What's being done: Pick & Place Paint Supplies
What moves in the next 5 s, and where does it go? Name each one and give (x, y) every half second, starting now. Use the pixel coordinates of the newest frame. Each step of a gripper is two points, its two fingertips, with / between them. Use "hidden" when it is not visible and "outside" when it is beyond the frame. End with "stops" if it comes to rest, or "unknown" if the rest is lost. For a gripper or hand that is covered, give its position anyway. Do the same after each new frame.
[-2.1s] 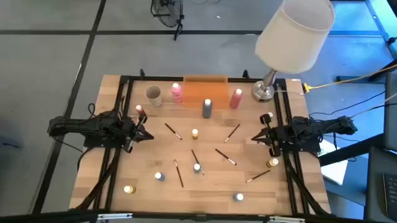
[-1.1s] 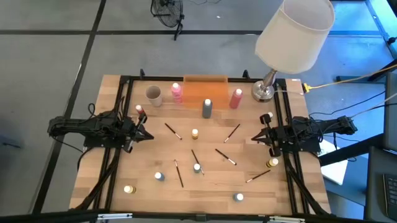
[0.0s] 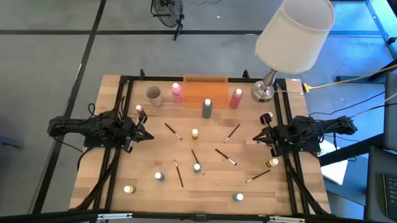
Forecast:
robot's left gripper: (154, 138)/(154, 139) (154, 138)/(154, 139) (148, 133)/(147, 133) (137, 118)/(136, 118) (143, 101)/(139, 107) (160, 83)/(163, 92) (172, 72)/(178, 78) (173, 79)/(180, 83) (168, 80)/(175, 84) (172, 85)/(179, 88) (172, 85)/(179, 88)
robot's right gripper: (253, 139)/(253, 139) (262, 130)/(262, 130) (277, 119)/(276, 119) (277, 131)/(276, 130) (254, 134)/(253, 134) (255, 137)/(248, 127) (257, 138)/(247, 125) (254, 140)/(245, 128) (254, 140)/(245, 128) (253, 141)/(244, 129) (252, 142)/(243, 131)

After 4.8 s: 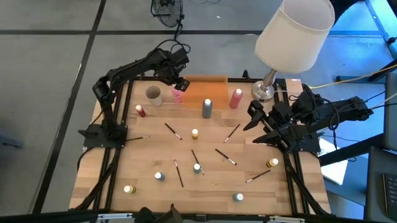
pink paint bottle: (177, 93) (177, 93) (177, 93) (177, 93) (177, 93) (177, 93) (177, 93) (175, 91) (176, 83) (182, 75) (190, 74)
robot's left gripper: (172, 85)/(179, 89) (172, 84)/(180, 88) (172, 85)/(179, 88) (171, 86)/(179, 89) (173, 85)/(180, 88) (174, 86)/(179, 88) (175, 87)/(178, 89) (173, 85)/(176, 88) (174, 76)/(176, 79) (179, 67)/(182, 70) (185, 67)/(187, 71)
robot's right gripper: (252, 142)/(243, 130) (251, 142)/(242, 131) (251, 142)/(242, 131) (251, 143)/(242, 132) (251, 143)/(242, 132) (250, 143)/(242, 132) (250, 143)/(242, 132) (251, 142)/(242, 131) (251, 142)/(242, 131) (251, 143)/(242, 132) (248, 131)/(240, 121)

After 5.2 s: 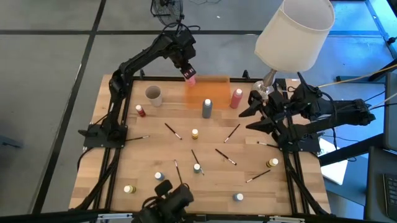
robot's left gripper: (186, 69)/(188, 72) (186, 69)/(188, 72) (187, 70)/(190, 74) (187, 69)/(190, 73) (187, 70)/(190, 74) (187, 69)/(190, 74) (184, 66)/(189, 74) (182, 68)/(187, 76) (177, 75)/(182, 85) (179, 94)/(184, 104) (162, 117)/(166, 128)
robot's right gripper: (245, 127)/(239, 116) (242, 117)/(237, 108) (242, 115)/(237, 106) (241, 115)/(237, 106) (241, 115)/(237, 106) (241, 115)/(237, 106) (242, 115)/(237, 105) (245, 113)/(239, 104) (246, 115)/(240, 106) (254, 129)/(246, 119) (248, 139)/(241, 129)

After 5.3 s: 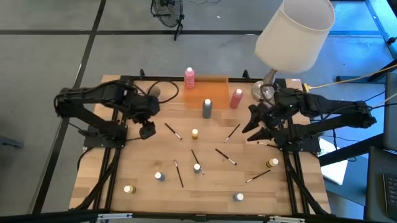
robot's left gripper: (149, 118)/(154, 129) (154, 127)/(156, 138) (156, 138)/(157, 149) (155, 141)/(156, 152) (154, 143)/(155, 154) (155, 147)/(155, 159) (160, 145)/(161, 157) (162, 144)/(163, 156) stops
robot's right gripper: (247, 141)/(242, 133) (255, 150)/(254, 144) (258, 149)/(261, 142) (261, 150)/(265, 144) (256, 148)/(261, 141) (260, 148)/(265, 142) (262, 147)/(266, 140) (258, 146)/(260, 139) stops

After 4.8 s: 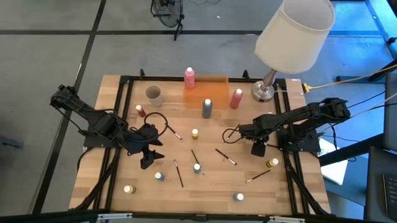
robot's left gripper: (163, 145)/(164, 157) (163, 145)/(164, 157) (163, 145)/(165, 156) (164, 139)/(167, 150) (166, 136)/(168, 147) (172, 130)/(176, 140) (176, 128)/(180, 138) (188, 134)/(191, 144) (197, 130)/(196, 143) (197, 133)/(196, 146) (197, 133)/(195, 147)

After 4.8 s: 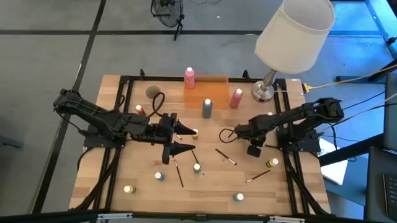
thin black paintbrush: (268, 146) (265, 146) (242, 131) (227, 119) (213, 107) (198, 95) (197, 95) (196, 94) (189, 90) (181, 86) (168, 81)
robot's left gripper: (197, 133)/(195, 147) (196, 132)/(196, 145) (195, 117)/(197, 131) (198, 110)/(200, 124) (202, 96)/(203, 111) (202, 92)/(203, 106) (200, 86)/(202, 100) (200, 90)/(201, 96) (201, 97)/(201, 98) (191, 93)/(192, 94) (168, 74)/(168, 75)
robot's right gripper: (257, 145)/(257, 145) (253, 143)/(253, 143) (234, 127)/(234, 127) (220, 118)/(220, 118) (208, 103)/(208, 103) (198, 93)/(198, 93) (195, 93)/(195, 93) (195, 93)/(195, 93) (195, 94)/(195, 93) (202, 96)/(203, 84) (208, 112)/(207, 101)

